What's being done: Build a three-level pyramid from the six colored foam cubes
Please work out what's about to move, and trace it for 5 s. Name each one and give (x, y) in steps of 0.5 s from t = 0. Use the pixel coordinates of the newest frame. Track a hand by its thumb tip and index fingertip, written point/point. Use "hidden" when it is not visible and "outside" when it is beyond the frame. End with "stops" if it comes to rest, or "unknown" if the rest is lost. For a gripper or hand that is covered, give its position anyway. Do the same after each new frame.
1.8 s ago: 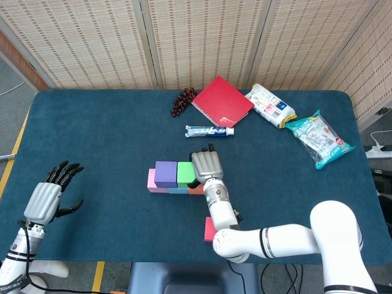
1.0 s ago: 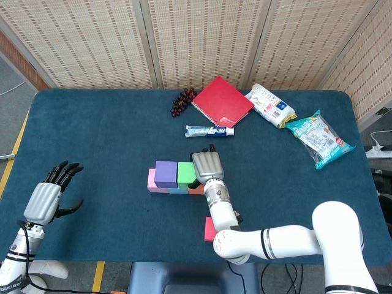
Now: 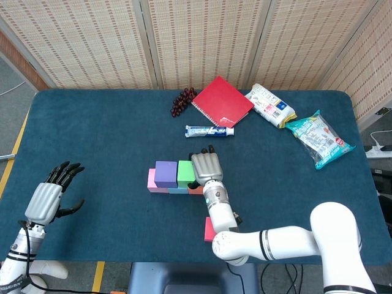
red foam cube: (216, 230) (216, 230) (216, 230) (216, 230) (216, 230) (216, 230) (216, 230) (216, 230) (216, 230) (216, 229) (210, 223)
left robot hand: (84, 200)/(85, 168) (85, 199)/(86, 167) (84, 199)/(85, 167) (84, 200)/(85, 167) (85, 199)/(85, 166) (88, 199)/(89, 165) (100, 202)/(107, 170) (145, 228)/(164, 205) (184, 243)/(210, 219) (205, 243)/(228, 220) (203, 236)/(221, 216)
right robot hand: (187, 184)/(190, 157) (188, 185)/(190, 157) (187, 185)/(190, 158) (187, 186)/(188, 158) (188, 187)/(188, 153) (193, 191)/(189, 151) (213, 178)/(214, 134) (245, 168)/(251, 124) (269, 165)/(278, 123) (275, 165)/(284, 124) (279, 165)/(289, 125)

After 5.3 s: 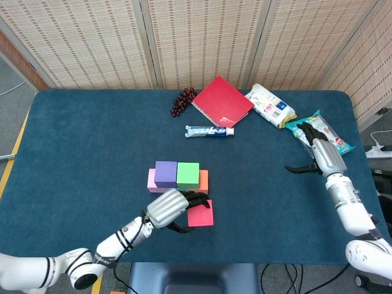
red foam cube: (200, 213) (185, 180) (178, 166) (177, 166) (177, 167) (176, 167) (175, 168) (175, 168) (176, 167) stops
left robot hand: (194, 228)/(209, 208) (179, 194)/(193, 172) (172, 179)/(186, 158) (171, 177)/(187, 159) (170, 177)/(186, 159) (169, 177)/(185, 159) (169, 178)/(184, 160) (168, 178)/(183, 160) (168, 177)/(184, 159) (168, 178)/(185, 160) (166, 181)/(187, 157)
right robot hand: (285, 167)/(296, 125) (290, 168)/(303, 125) (292, 168)/(307, 126) (293, 168)/(310, 126) (293, 168)/(311, 126) (293, 169)/(310, 127) (292, 169)/(310, 127) (293, 169)/(312, 127) stops

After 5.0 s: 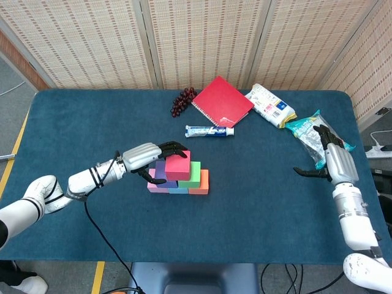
left robot hand: (166, 181)/(187, 157) (166, 182)/(187, 154) (167, 178)/(187, 154) (171, 174)/(188, 155) (175, 172)/(187, 155) (172, 171)/(182, 154) (172, 172)/(179, 151) (175, 174)/(182, 151) (176, 175)/(183, 153) stops
right robot hand: (293, 168)/(314, 127) (294, 168)/(314, 127) (297, 167)/(317, 125) (300, 167)/(320, 125) (302, 167)/(323, 126) (301, 167)/(321, 125) (299, 168)/(317, 126) stops

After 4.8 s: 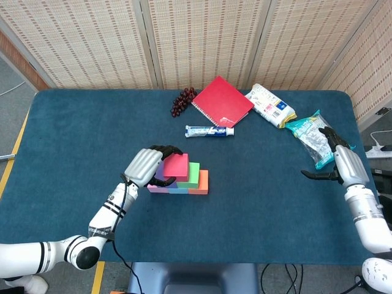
left robot hand: (176, 178)/(183, 154) (176, 178)/(183, 150) (176, 183)/(185, 146) (160, 171)/(168, 133) (138, 171)/(144, 136) (144, 175)/(151, 142) (153, 177)/(160, 145) (155, 178)/(163, 146) stops
right robot hand: (301, 171)/(318, 129) (301, 170)/(319, 128) (301, 170)/(320, 128) (303, 171)/(321, 128) (274, 171)/(281, 126) (238, 169)/(239, 128) (211, 170)/(210, 132) (203, 173)/(202, 134) (200, 173)/(199, 136) stops

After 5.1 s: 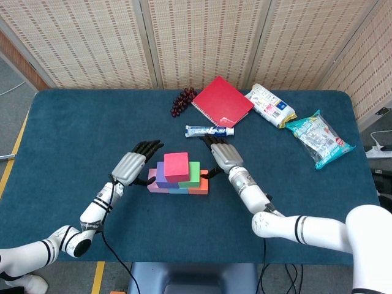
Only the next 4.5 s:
left robot hand: (156, 178)/(164, 145) (155, 177)/(164, 145) (155, 176)/(163, 144) (137, 178)/(140, 145) (143, 183)/(148, 152) (147, 186)/(154, 153) (148, 185)/(154, 153) (148, 185)/(154, 153) (137, 180)/(140, 148) (86, 178)/(81, 142)
right robot hand: (200, 176)/(200, 137) (199, 177)/(198, 140) (205, 175)/(204, 137) (222, 178)/(221, 140) (213, 179)/(211, 143) (209, 180)/(204, 144) (210, 180)/(205, 144) (210, 180)/(206, 144) (216, 179)/(211, 142) (266, 173)/(272, 129)

